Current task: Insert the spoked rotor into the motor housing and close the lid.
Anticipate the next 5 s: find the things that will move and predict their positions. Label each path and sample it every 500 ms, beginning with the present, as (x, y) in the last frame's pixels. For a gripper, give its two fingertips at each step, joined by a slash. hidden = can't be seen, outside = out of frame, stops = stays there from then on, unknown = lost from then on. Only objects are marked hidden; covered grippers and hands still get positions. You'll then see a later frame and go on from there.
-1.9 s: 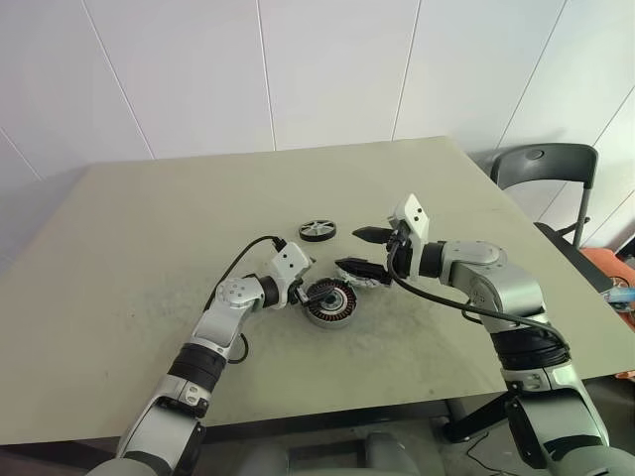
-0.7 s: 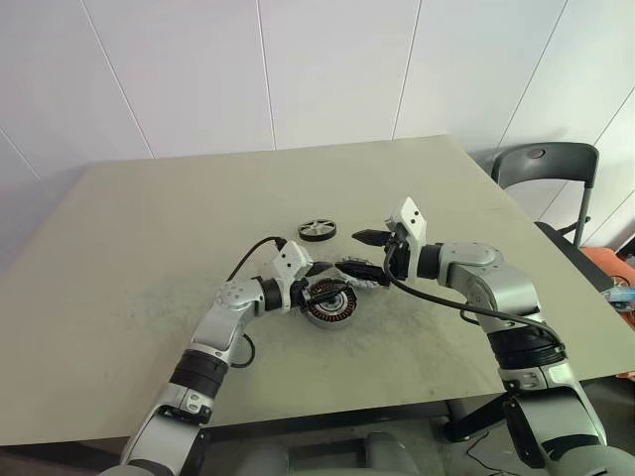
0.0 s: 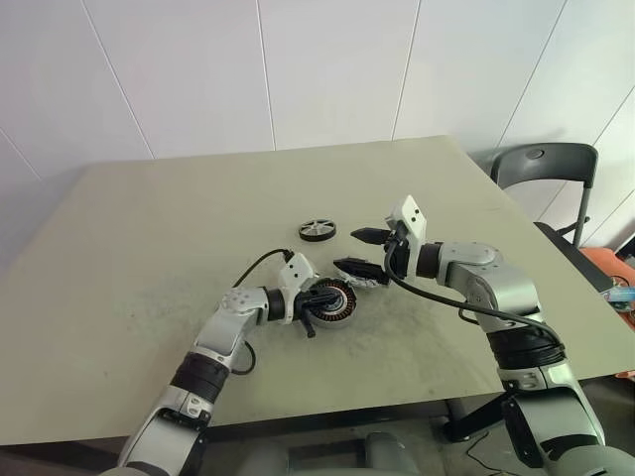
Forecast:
spoked rotor: (317, 230) (317, 230) (317, 230) (314, 230) (313, 230) (315, 230) (307, 235) (299, 240) (297, 250) (319, 280) (325, 288)
left gripper: (338, 292)/(340, 297) (333, 277)/(334, 282) (309, 247)/(308, 252) (312, 238)/(314, 244) (309, 225)/(313, 232) (309, 224)/(311, 232) (299, 233)/(301, 241) (289, 242)/(291, 249) (286, 255)/(286, 262) (305, 287)/(303, 295) (311, 293)/(309, 300)
right gripper: (350, 234)/(332, 262) (349, 232)/(331, 260) (343, 232)/(325, 260) (341, 231)/(322, 259) (340, 231)/(320, 258) (338, 231)/(319, 258) (345, 232)/(326, 259) (353, 234)/(334, 261) (359, 236)/(342, 263) (364, 241)/(348, 267) (366, 242)/(350, 269)

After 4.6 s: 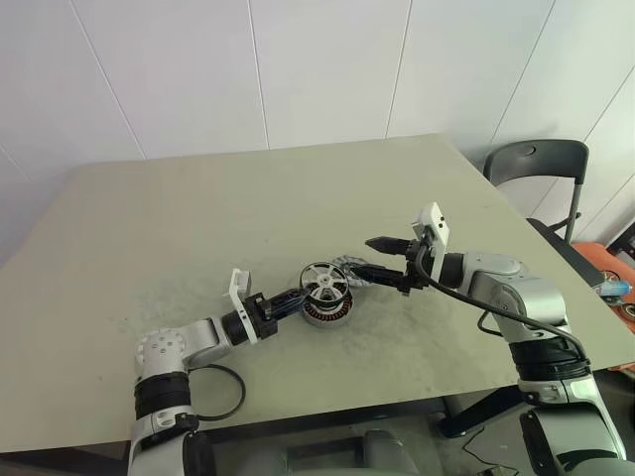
spoked rotor: (324, 284) (325, 289) (326, 294) (327, 300) (327, 307) stops
round gray motor lid: (352, 271) (352, 271) (352, 271) (363, 285) (380, 306) (380, 307) (379, 309) (379, 311) (382, 312) (382, 312) (382, 306)
left gripper: (311, 290)/(309, 297) (311, 294)/(309, 301) (311, 298)/(309, 306) (312, 292)/(308, 301) (310, 273)/(305, 280) (322, 271)/(320, 275) (345, 282)/(343, 287) (330, 281)/(328, 286) (311, 282)/(309, 286) (310, 285)/(307, 290) (313, 290)/(311, 295)
right gripper: (365, 242)/(349, 269) (366, 242)/(350, 269) (367, 243)/(350, 269) (368, 243)/(351, 269) (366, 243)/(349, 269) (358, 245)/(342, 271) (349, 246)/(332, 272) (349, 259)/(333, 281) (351, 288)/(344, 303) (356, 306)/(361, 322) (361, 302)/(366, 328)

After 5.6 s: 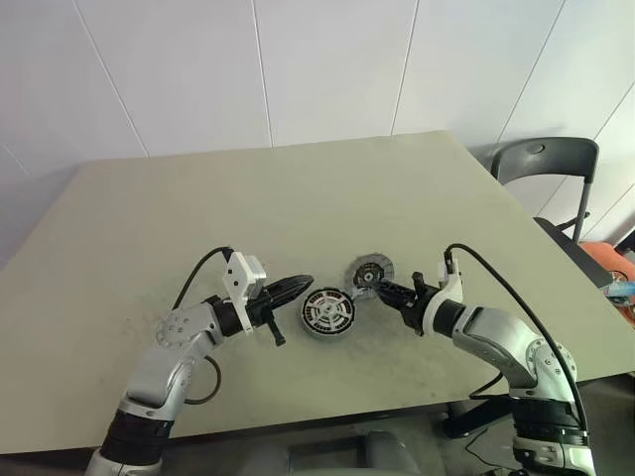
round gray motor lid: (369, 276) (357, 271) (345, 267) (354, 276) (354, 279) (354, 280) (350, 269) (341, 263) (335, 268) (329, 273) (322, 279)
left gripper: (314, 278)/(312, 282) (311, 271)/(309, 276) (309, 265)/(307, 270) (308, 264)/(306, 268) (308, 266)/(307, 271) (304, 269)/(303, 274) (296, 269)/(295, 274) (291, 269)/(289, 273) (288, 268)/(286, 272) stops
right gripper: (377, 282)/(375, 289) (370, 279)/(363, 293) (363, 276)/(351, 297) (365, 279)/(350, 300) (358, 287)/(357, 299) (356, 281)/(363, 296) (355, 273)/(359, 283) (352, 270)/(353, 275) (350, 268)/(350, 284) (340, 269)/(334, 288) (328, 271)/(316, 290)

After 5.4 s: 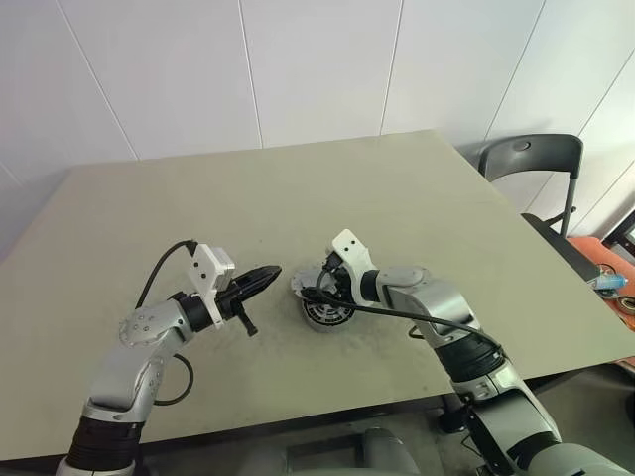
round motor housing: (328, 306) (329, 308) (332, 310) (335, 312) stops
round gray motor lid: (316, 284) (319, 286) (329, 297) (334, 302) (338, 306) stops
left gripper: (281, 267)/(280, 272) (282, 265)/(281, 269) (284, 264)/(283, 269) (283, 264)/(282, 269) (282, 266)/(281, 271) (281, 270)/(280, 275) (288, 270)/(287, 275) (310, 283)/(308, 287) (326, 294)/(324, 298) (329, 296)/(327, 300) (330, 297)/(329, 301)
right gripper: (317, 273)/(301, 292) (319, 271)/(304, 294) (324, 275)/(315, 304) (328, 281)/(321, 312) (332, 286)/(327, 318) (332, 286)/(327, 318) (335, 286)/(329, 319) (334, 286)/(328, 319) (333, 286)/(326, 318) (332, 285)/(324, 318) (339, 282)/(327, 314)

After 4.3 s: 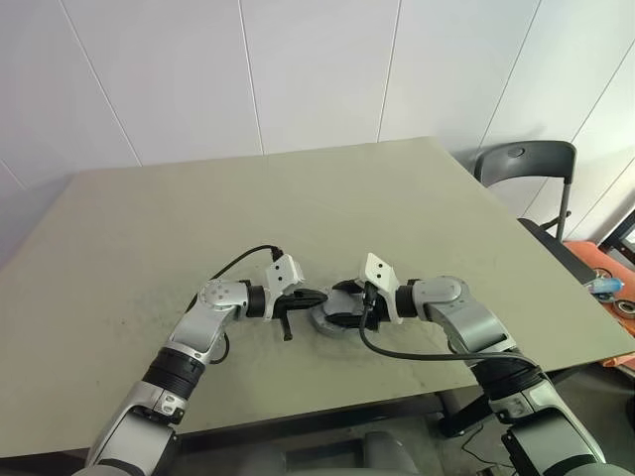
round motor housing: (336, 312) (338, 313) (340, 313) (339, 312) (333, 306) (332, 302) (330, 297) (330, 289) (327, 286) (310, 269) (295, 273)
round gray motor lid: (337, 306) (340, 306) (342, 308) (341, 307) (334, 300) (331, 297) (329, 292) (328, 283) (326, 281) (309, 264) (295, 268)
left gripper: (328, 296)/(326, 299) (329, 297)/(328, 301) (331, 297)/(329, 301) (331, 297)/(329, 301) (326, 293)/(325, 297) (320, 290)/(319, 294) (317, 290)/(316, 294) (316, 294)/(315, 297) (323, 309)/(322, 314) (302, 279)/(300, 285) (281, 271)/(293, 279)
right gripper: (331, 287)/(324, 318) (333, 283)/(322, 318) (350, 287)/(336, 312) (364, 305)/(352, 317) (330, 296)/(338, 301) (335, 293)/(342, 300) (333, 283)/(341, 292) (331, 267)/(339, 278) (337, 264)/(343, 273) (327, 253)/(333, 264) (323, 233)/(327, 242)

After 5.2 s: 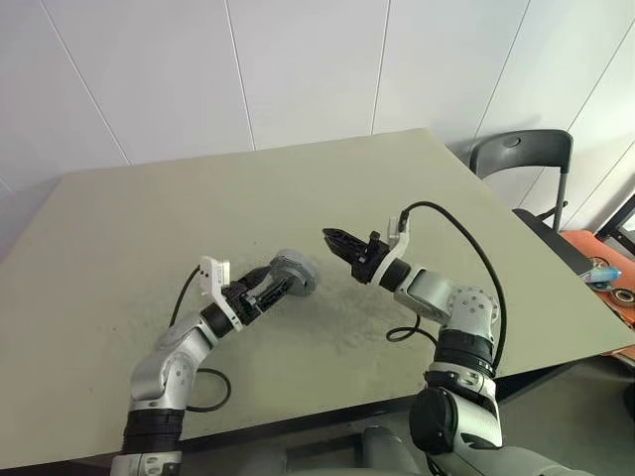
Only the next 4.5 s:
round motor housing: (294, 274) (294, 274) (295, 274) (295, 268) (300, 252) (304, 231) (296, 226) (284, 227) (278, 224) (271, 222)
round gray motor lid: (295, 269) (295, 269) (295, 269) (294, 264) (298, 248) (303, 227) (296, 222) (284, 223) (278, 221) (270, 219)
left gripper: (273, 266)/(294, 277) (273, 266)/(296, 277) (274, 267)/(298, 277) (275, 266)/(300, 277) (273, 259)/(297, 265) (274, 249)/(291, 251) (289, 243)/(295, 242) (287, 229)/(289, 223) (275, 223)/(276, 216) (267, 222)/(267, 214)
right gripper: (322, 230)/(325, 238) (323, 242)/(315, 254) (324, 254)/(305, 269) (317, 259)/(302, 272) (316, 250)/(311, 259) (315, 232)/(320, 241) (309, 227)/(315, 235) (300, 228)/(306, 237) (297, 226)/(303, 236) (292, 226)/(298, 237)

